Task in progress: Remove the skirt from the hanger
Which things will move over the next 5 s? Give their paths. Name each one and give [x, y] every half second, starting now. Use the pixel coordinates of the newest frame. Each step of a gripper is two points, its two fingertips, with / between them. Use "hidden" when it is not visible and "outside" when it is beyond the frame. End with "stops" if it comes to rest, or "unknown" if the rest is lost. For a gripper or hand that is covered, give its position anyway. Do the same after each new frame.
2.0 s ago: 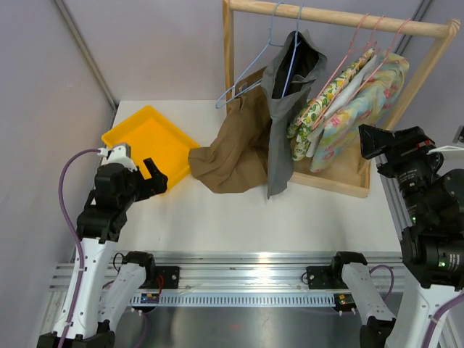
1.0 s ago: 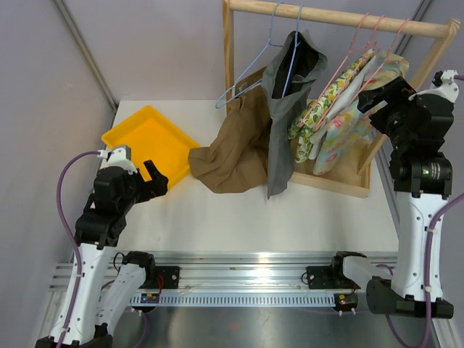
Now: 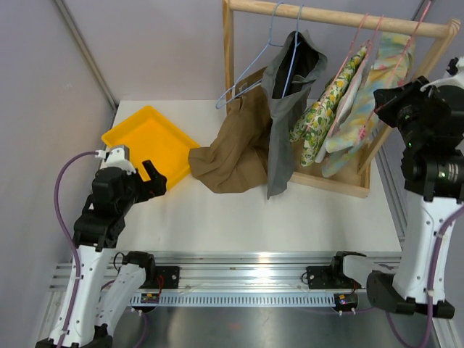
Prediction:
pastel floral skirt: [370, 104] [374, 134] [346, 166] [351, 170] [297, 169] [242, 163] [129, 172] [140, 143] [161, 150] stops
pink wire hanger: [392, 76] [399, 118] [373, 149] [371, 155] [374, 141] [403, 117] [414, 113] [397, 125] [394, 115] [391, 93] [388, 68]
pink wire hanger: [336, 75] [336, 75] [336, 75] [336, 75] [336, 75] [336, 75] [336, 75] [340, 76] [344, 76] stops
robot's left gripper: [139, 184]/[165, 178] [205, 125]/[229, 136] [313, 192]/[328, 212] [345, 205]/[345, 205] [227, 174]/[227, 174] [166, 130]/[167, 130] [104, 94]/[104, 94] [113, 59]/[113, 59] [137, 157]/[157, 145] [139, 170]/[162, 159] [145, 175]/[169, 166]
robot's right gripper: [379, 93]/[379, 93] [381, 135]/[381, 135] [364, 160]/[364, 160] [362, 163]/[362, 163] [365, 163]/[365, 163] [392, 158]/[392, 158] [401, 164]/[401, 164] [387, 170]/[387, 170] [391, 153]/[391, 153] [400, 114]/[400, 114] [384, 95]/[384, 95]

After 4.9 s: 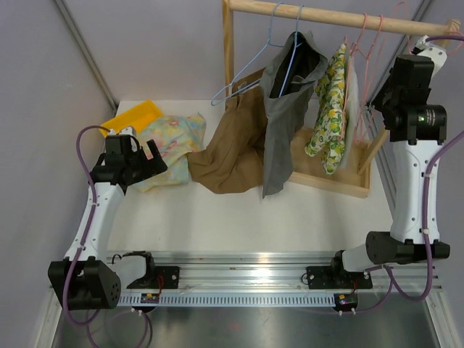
white skirt: [349, 112] [344, 110] [344, 110] [344, 110] [342, 110] [345, 108] [348, 112] [355, 126] [361, 135] [360, 123] [364, 140]
lemon-print skirt: [331, 113] [324, 112] [324, 110] [325, 108] [326, 107] [325, 108] [326, 112] [328, 124] [328, 134] [326, 128] [332, 129]
grey skirt: [288, 106] [288, 106] [288, 106] [288, 106] [288, 106] [288, 106] [288, 107] [287, 114] [285, 119] stops
pink wire hanger: [390, 72] [385, 55] [395, 72] [397, 80] [397, 80] [397, 80] [397, 83] [403, 97] [409, 109] [414, 107] [413, 101]
pink wire hanger: [365, 78] [361, 78] [357, 76] [354, 75] [352, 75] [352, 76] [355, 78] [365, 89] [374, 95] [383, 89] [396, 122]
pink wire hanger: [348, 77] [343, 76] [339, 74] [336, 73] [336, 72] [340, 73] [347, 77] [348, 89] [348, 99] [346, 96] [346, 95]
blue wire hanger: [293, 57] [293, 57] [293, 57] [293, 57] [293, 57] [293, 57] [293, 59] [291, 68] [290, 76] stops
blue wire hanger: [260, 63] [260, 63] [260, 63] [260, 63] [260, 63] [260, 63] [259, 65] [258, 73] [257, 80] stops
wooden clothes rack: [326, 102] [326, 101] [327, 101] [327, 100] [327, 100] [327, 100] [327, 101] [327, 108] [326, 113] stops
robot's left gripper: [143, 176]/[166, 166] [147, 175]/[172, 168] [147, 177]/[172, 169] [148, 178]/[173, 171] [148, 177]/[173, 170] [148, 177]/[173, 170] [151, 175]/[176, 170] [220, 127]/[247, 144] [274, 160]/[295, 183] [275, 167]/[296, 190] [320, 195]/[335, 226]
robot's right gripper: [387, 99]/[387, 99] [388, 78]/[388, 78] [376, 86]/[377, 87] [371, 93]/[402, 108] [347, 89]/[376, 101] [334, 93]/[342, 97] [344, 97]/[344, 97] [361, 112]/[361, 112] [363, 110]/[363, 110] [367, 104]/[367, 104] [373, 142]/[373, 142]

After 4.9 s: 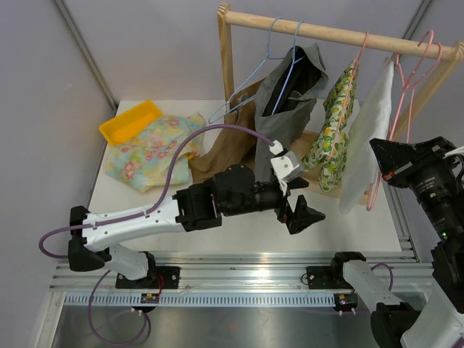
white skirt: [366, 138] [359, 147] [359, 149] [352, 175] [292, 250] [223, 222] [176, 158] [151, 130] [147, 137] stops
lemon-print skirt: [333, 130] [328, 126] [331, 124] [327, 128] [330, 124] [326, 126] [329, 126] [329, 125] [328, 122] [332, 116] [326, 123]
pink wire hanger: [413, 102] [411, 98] [413, 101] [412, 98] [411, 99] [405, 101] [403, 99] [402, 98] [404, 94] [409, 93] [410, 94]
pink wire hanger: [397, 120] [393, 129] [393, 134] [400, 131] [402, 130] [386, 121] [383, 100] [384, 85] [383, 87] [379, 89] [384, 88]
pink wire hanger: [347, 96] [343, 94] [342, 93] [342, 92] [343, 89] [342, 88] [343, 88] [343, 88] [344, 85] [346, 82] [346, 82]
blue wire hanger: [289, 74] [289, 74] [289, 74] [289, 74] [291, 71] [291, 70] [291, 70] [291, 70] [291, 67] stops
blue wire hanger: [257, 78] [257, 78] [257, 78] [257, 78] [257, 75] [257, 74] [257, 74] [257, 74] [259, 71] [260, 67] [260, 67]
robot's left gripper: [309, 185]/[325, 215] [339, 203]/[352, 236] [345, 200]/[349, 206] [328, 223]/[328, 223] [271, 293]/[271, 293] [216, 196]/[217, 197] [126, 68]/[126, 68] [120, 153]/[142, 142] [109, 139]/[133, 124] [115, 144]/[139, 130] [116, 143]/[140, 130]
robot's right gripper: [375, 138]/[375, 138] [369, 149]/[369, 149] [372, 155]/[372, 155] [378, 151]/[378, 151] [387, 146]/[387, 146] [366, 147]/[366, 147] [364, 108]/[364, 108] [369, 104]/[369, 104] [367, 95]/[367, 95] [360, 104]/[377, 117] [359, 78]/[379, 94]

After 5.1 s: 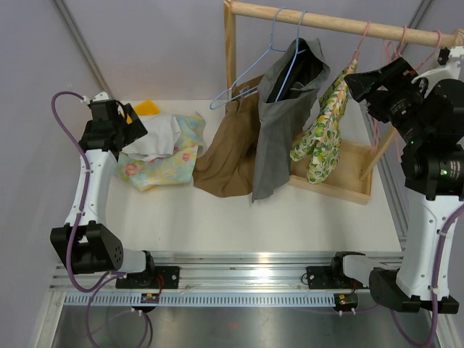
lemon-print skirt: [325, 125] [330, 119] [327, 123] [330, 116] [338, 143] [331, 157] [327, 170] [284, 187] [239, 201] [170, 170] [158, 146]
pink wire hanger: [410, 94] [402, 93] [402, 93] [404, 93] [401, 93] [399, 91] [399, 91] [402, 92] [405, 93] [409, 93] [411, 93]
pink wire hanger: [385, 88] [381, 88] [381, 88] [380, 88] [378, 88] [374, 87] [372, 87] [375, 87] stops
pink wire hanger: [346, 82] [348, 82] [347, 83] [354, 74] [357, 104] [355, 127] [354, 130] [353, 119] [353, 109] [368, 106] [361, 102]
robot's left gripper: [117, 143]/[140, 130] [117, 143]/[141, 129] [117, 143]/[141, 129] [150, 117]/[179, 114] [233, 142]/[246, 169] [287, 170]/[307, 196] [291, 186]/[291, 186] [227, 245]/[227, 246] [210, 180]/[211, 180] [139, 116]/[139, 116] [123, 69]/[123, 69]
robot's right gripper: [347, 77]/[365, 91] [329, 87]/[343, 99] [333, 96]/[333, 96] [345, 84]/[345, 84] [345, 121]/[345, 121] [343, 140]/[343, 140] [343, 143]/[343, 143] [348, 116]/[348, 116] [355, 119]/[355, 119] [369, 118]/[369, 118] [361, 113]/[361, 113]

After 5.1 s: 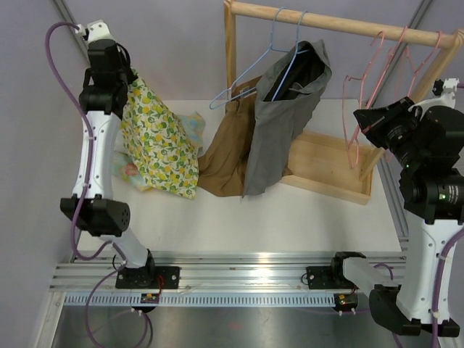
lemon-print skirt: [157, 141] [166, 146] stops
grey skirt: [283, 112] [283, 111] [283, 111] [283, 111] [283, 111] [283, 111] [287, 106] [295, 102] [318, 112] [322, 126] [325, 130]
brown skirt: [244, 143] [247, 140] [247, 140] [247, 140] [247, 140] [247, 140] [249, 139] stops
pink wire hanger: [359, 102] [360, 87] [368, 79] [366, 81] [370, 82] [373, 83] [373, 83] [373, 83] [373, 83] [369, 83] [368, 83]
blue wire hanger: [291, 63] [292, 60] [292, 61] [292, 62] [292, 62] [292, 62] [294, 62] [306, 55] [331, 71] [339, 86] [345, 94]
robot's left gripper: [118, 72]/[126, 68] [117, 151]/[139, 137] [115, 155]/[139, 141] [116, 155]/[139, 141] [116, 154]/[140, 140] [116, 154]/[140, 140] [116, 154]/[140, 140] [118, 153]/[142, 140] [187, 123]/[215, 129] [267, 173]/[291, 194] [292, 169]/[298, 172]
robot's right gripper: [358, 112]/[358, 112] [360, 91]/[360, 91] [367, 87]/[367, 87] [359, 80]/[382, 96] [294, 58]/[313, 68] [277, 73]/[296, 83] [280, 77]/[280, 77] [291, 72]/[291, 72] [310, 87]/[310, 87] [314, 107]/[315, 107] [320, 110]/[320, 110]

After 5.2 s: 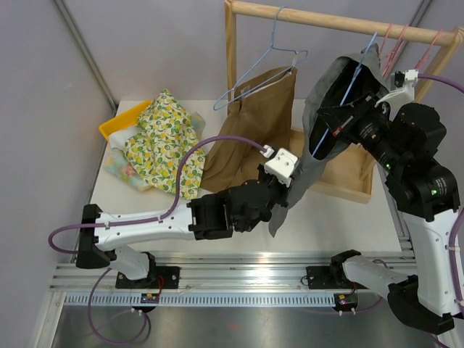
grey skirt: [326, 130] [308, 135] [287, 145] [268, 174] [158, 202] [145, 121] [161, 133] stops
pink wire hanger: [402, 91] [400, 90] [396, 88] [393, 87] [395, 87] [394, 87] [405, 89] [411, 91] [413, 91] [409, 90] [405, 88]
pink wire hanger: [378, 86] [375, 85] [370, 84] [366, 83] [370, 84] [373, 84] [375, 84] [380, 86] [378, 86] [376, 86] [381, 86]
pink wire hanger: [368, 83] [365, 82] [361, 81] [357, 80] [355, 80] [364, 81] [362, 81] [368, 82] [366, 82] [366, 82] [372, 83]
blue wire hanger: [347, 96] [339, 106] [340, 118] [373, 121] [347, 78] [349, 81] [345, 82] [338, 78] [343, 80] [346, 81] [350, 81]
robot's left gripper: [294, 171]/[294, 171] [268, 213]/[269, 214] [265, 147]/[265, 147] [221, 179]/[221, 179] [140, 139]/[140, 139] [107, 48]/[107, 48] [114, 129]/[137, 117] [107, 148]/[133, 133] [140, 112]/[162, 100] [196, 80]/[220, 73] [206, 109]/[231, 107]
robot's right gripper: [321, 110]/[321, 110] [321, 107]/[321, 107] [328, 124]/[328, 124] [356, 122]/[356, 123] [336, 75]/[336, 75] [338, 88]/[338, 88] [328, 82]/[349, 98] [312, 55]/[331, 67] [255, 75]/[276, 85] [251, 68]/[272, 78] [241, 69]/[262, 78]

